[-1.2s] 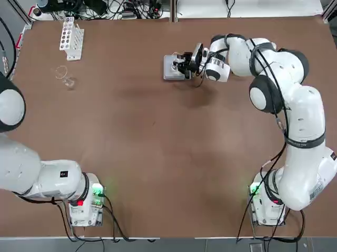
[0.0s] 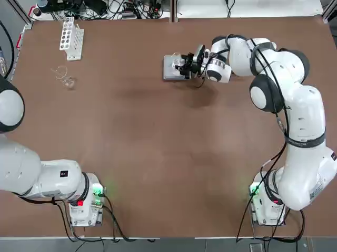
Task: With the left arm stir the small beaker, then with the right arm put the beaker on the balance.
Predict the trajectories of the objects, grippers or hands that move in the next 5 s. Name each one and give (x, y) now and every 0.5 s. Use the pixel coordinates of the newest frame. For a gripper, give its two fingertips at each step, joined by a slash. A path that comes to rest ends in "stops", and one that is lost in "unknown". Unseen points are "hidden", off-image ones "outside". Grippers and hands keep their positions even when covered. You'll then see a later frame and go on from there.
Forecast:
right gripper: (175, 67)/(180, 56) (177, 57)/(183, 47) (180, 50)/(187, 41) (182, 48)/(190, 37) (186, 43)/(193, 32) (188, 37)/(196, 28) (191, 29)/(199, 24) (196, 24)/(205, 24) (200, 23)/(212, 30) (206, 26)/(220, 31) (220, 24)/(236, 28)

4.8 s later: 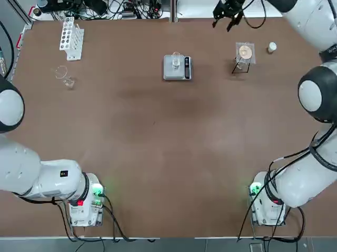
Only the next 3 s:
right gripper: (213, 27)/(228, 31) (231, 20)/(247, 24) (249, 13)/(266, 17) (267, 7)/(285, 10) (273, 8)/(292, 9) (278, 8)/(299, 8) (283, 9)/(305, 7)

